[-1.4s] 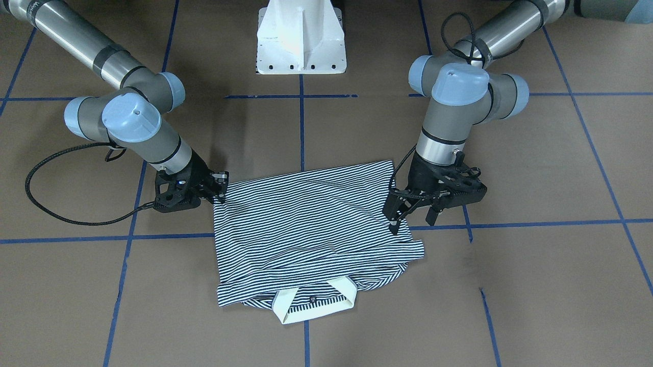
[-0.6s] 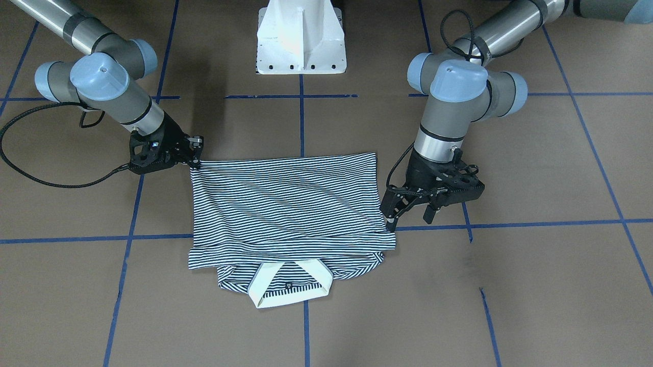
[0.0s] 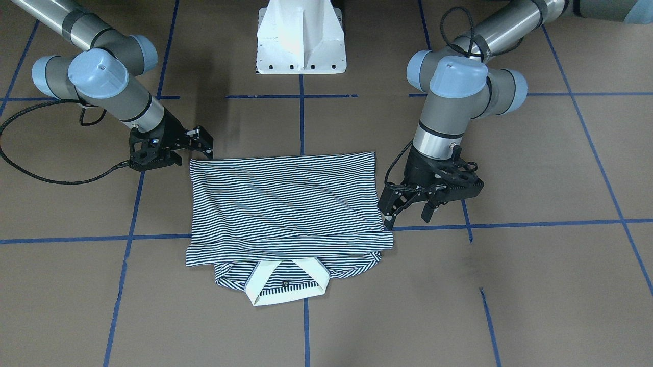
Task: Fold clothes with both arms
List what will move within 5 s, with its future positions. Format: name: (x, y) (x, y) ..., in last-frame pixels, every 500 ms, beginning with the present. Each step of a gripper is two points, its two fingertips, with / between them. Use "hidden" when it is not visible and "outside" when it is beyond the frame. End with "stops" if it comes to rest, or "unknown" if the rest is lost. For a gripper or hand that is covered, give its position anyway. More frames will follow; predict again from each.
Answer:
striped shirt with white collar: (287, 221) (287, 221) (287, 221) (286, 221) (281, 217) (264, 194) (243, 161) (231, 143) stops
robot's left gripper: (423, 223)/(388, 230) (422, 221)/(386, 227) (421, 221)/(386, 227) (422, 221)/(386, 227) (421, 220)/(385, 226) (417, 216)/(381, 221) (398, 202)/(363, 206) (350, 156)/(321, 161) (338, 131)/(314, 140) (336, 125)/(312, 134) (330, 128)/(315, 133)
robot's right gripper: (211, 158)/(185, 163) (211, 157)/(178, 163) (215, 159)/(184, 163) (205, 163)/(197, 164) (196, 162)/(195, 162) (182, 102)/(182, 102) (197, 49)/(190, 49) (200, 73)/(171, 73) (190, 101)/(160, 101) stops

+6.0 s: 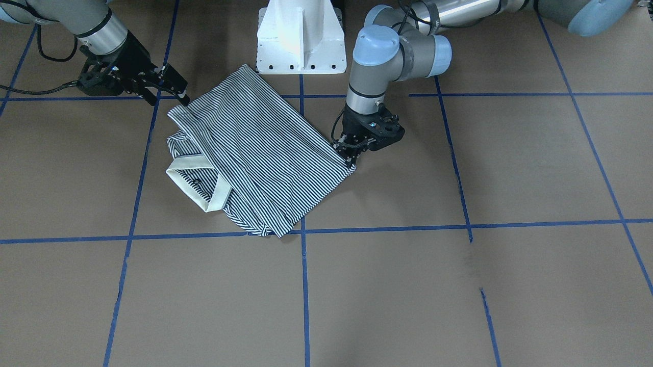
striped shirt with white collar: (254, 155) (276, 176) (299, 197) (305, 203) stops
robot's left gripper: (350, 171)/(350, 171) (378, 246)/(377, 246) (371, 281)/(368, 282) (397, 282)/(363, 288) (416, 248)/(379, 254) (430, 226)/(392, 230) stops
robot's right gripper: (188, 105)/(157, 104) (187, 106)/(157, 106) (192, 109)/(162, 110) (200, 126)/(168, 128) (245, 136)/(207, 140) (299, 128)/(264, 133) (298, 121)/(271, 127) (292, 119)/(277, 123) stops

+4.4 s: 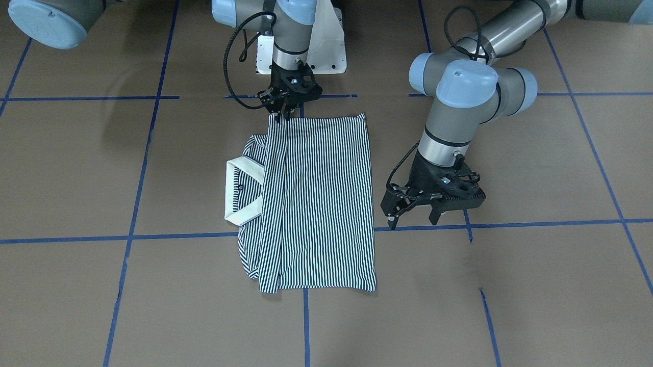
robot's right gripper: (287, 119)/(279, 121) (287, 119)/(278, 122) (285, 120)/(278, 121) (278, 121)/(278, 121) (262, 120)/(262, 120) (246, 118)/(246, 118) (236, 115)/(231, 116) (248, 122)/(217, 126) (271, 150)/(236, 156) (272, 158)/(238, 163) (262, 162)/(228, 168)

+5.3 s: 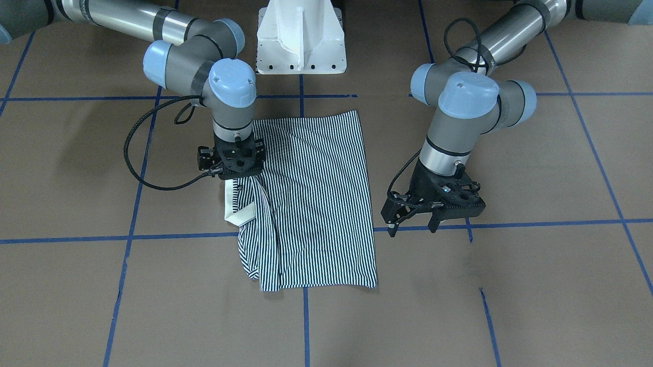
robot's left gripper: (429, 233)/(391, 237) (428, 233)/(390, 236) (428, 232)/(390, 234) (428, 231)/(390, 234) (428, 231)/(390, 234) (427, 231)/(389, 234) (426, 230)/(388, 233) (423, 227)/(386, 230) (418, 218)/(380, 218) (421, 198)/(383, 196) (419, 196)/(382, 192)
robot's right gripper: (249, 170)/(214, 176) (197, 184)/(158, 192) (243, 201)/(203, 211) (283, 194)/(247, 202) (274, 197)/(239, 204) (254, 208)/(218, 214) (202, 224)/(162, 234) (219, 234)/(176, 246) (249, 242)/(206, 254) (259, 246)/(220, 258) (249, 251)/(210, 262)

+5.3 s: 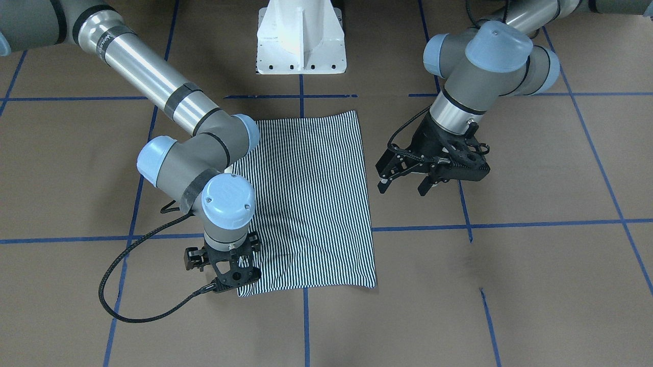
robot's left gripper: (418, 195)/(381, 192) (417, 195)/(380, 191) (404, 177)/(370, 179) (374, 133)/(346, 144) (362, 116)/(337, 129) (364, 116)/(341, 130) (362, 117)/(340, 129) (356, 121)/(346, 128) (351, 122)/(350, 123) stops
robot's right gripper: (242, 257)/(203, 268) (230, 270)/(189, 281) (233, 242)/(192, 254) (213, 169)/(172, 177) (209, 148)/(169, 155) (211, 147)/(170, 155) (211, 147)/(170, 155) (211, 147)/(170, 155) (210, 147)/(170, 155) (216, 145)/(176, 151) (245, 131)/(209, 125)

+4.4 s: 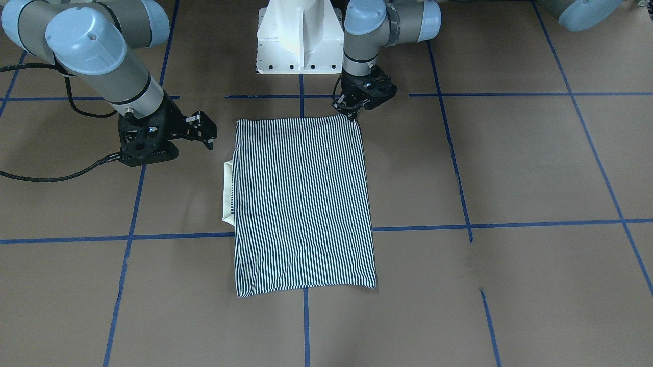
robot's right gripper: (214, 146)/(173, 152) (240, 133)/(204, 129) (270, 124)/(240, 112) (275, 138)/(246, 125) (265, 146)/(232, 139) (268, 156)/(235, 150) (269, 152)/(237, 146) (265, 150)/(233, 143) (264, 150)/(235, 143) (252, 149)/(249, 148) (251, 149)/(249, 149)

